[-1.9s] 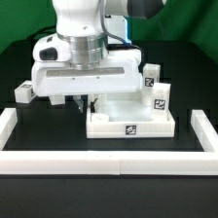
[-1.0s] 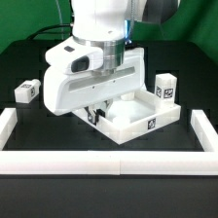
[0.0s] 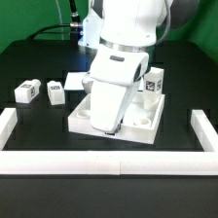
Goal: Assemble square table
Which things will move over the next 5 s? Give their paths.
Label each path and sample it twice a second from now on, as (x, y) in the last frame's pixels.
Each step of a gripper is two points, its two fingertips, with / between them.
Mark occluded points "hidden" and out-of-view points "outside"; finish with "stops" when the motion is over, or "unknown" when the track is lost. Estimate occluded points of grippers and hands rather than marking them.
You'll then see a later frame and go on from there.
white square tabletop: (119, 116) (123, 116) (149, 124) (152, 127) (157, 131) stops
white table leg: hidden (99, 85) (119, 91) (121, 93) (123, 97) stops
white table leg: (153, 87) hidden hidden hidden hidden hidden hidden (180, 97) stops
gripper: (115, 130)/(116, 128) (127, 132)/(127, 130) (158, 144)/(157, 142) (165, 147)/(164, 145) (169, 151)/(168, 149) (165, 152)/(163, 139) (162, 141)/(160, 117) (156, 111)/(154, 91) (147, 109)/(153, 90) (96, 100)/(120, 87) (88, 97)/(121, 91)

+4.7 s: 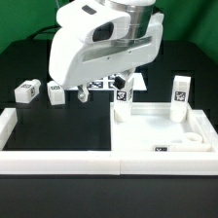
gripper: (89, 99)/(117, 88) (78, 93)/(111, 86) (45, 87)/(77, 80) (40, 86)/(73, 80) (39, 87)/(70, 82) (38, 88)/(69, 84) (41, 90)/(71, 86) (39, 86)/(68, 84) (42, 88)/(71, 86) (41, 95)/(70, 92) (43, 97)/(67, 95)

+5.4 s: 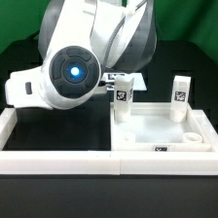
white table leg: hidden hidden hidden (57, 76) (57, 73) (64, 79) (81, 81) (119, 92) (146, 97) (161, 107) (176, 107)
gripper: (48, 96)/(61, 95) (48, 94)/(61, 93) (51, 73)/(64, 72) (49, 71)/(63, 70) (48, 70)/(63, 69) (59, 75)/(75, 74) (65, 74)/(82, 73) (104, 84)/(121, 84) (128, 87)/(146, 88) (155, 93)/(175, 93) (167, 95)/(187, 95)

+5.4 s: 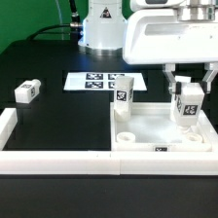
white table leg: (188, 107) (195, 109) (202, 110) (202, 112) (197, 116) (197, 119) (198, 120) stops
gripper: (181, 93)/(199, 92) (184, 95)/(203, 94) (198, 95)/(216, 94) (193, 96)/(210, 94) (190, 99)/(207, 98) (190, 105)/(207, 104) (192, 106)/(209, 105) (182, 106)/outside (182, 97)/outside (175, 104)/(212, 101) (175, 107)/(212, 104)

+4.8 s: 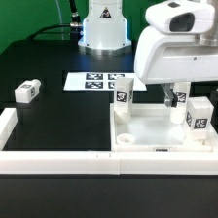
gripper: (176, 105)/(213, 102) (178, 111)/(215, 108) (184, 111)/(213, 108) (190, 110)/(207, 109) (188, 109)/(207, 112) (194, 110)/(210, 115) (193, 108)/(213, 118) (183, 105)/outside (180, 110)/outside (177, 114)/(215, 108) (177, 115)/(205, 108)

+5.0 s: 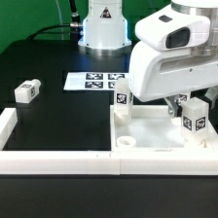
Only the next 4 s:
white square tabletop: (159, 135) (156, 135) (154, 135) (154, 134) stops
gripper: (177, 115)/(205, 108) (184, 113)/(201, 110) (184, 111)/(203, 113) (188, 109)/(205, 114) (192, 108)/(206, 116) (180, 106)/outside (176, 112)/outside (176, 116)/(213, 109) (174, 118)/(206, 108)

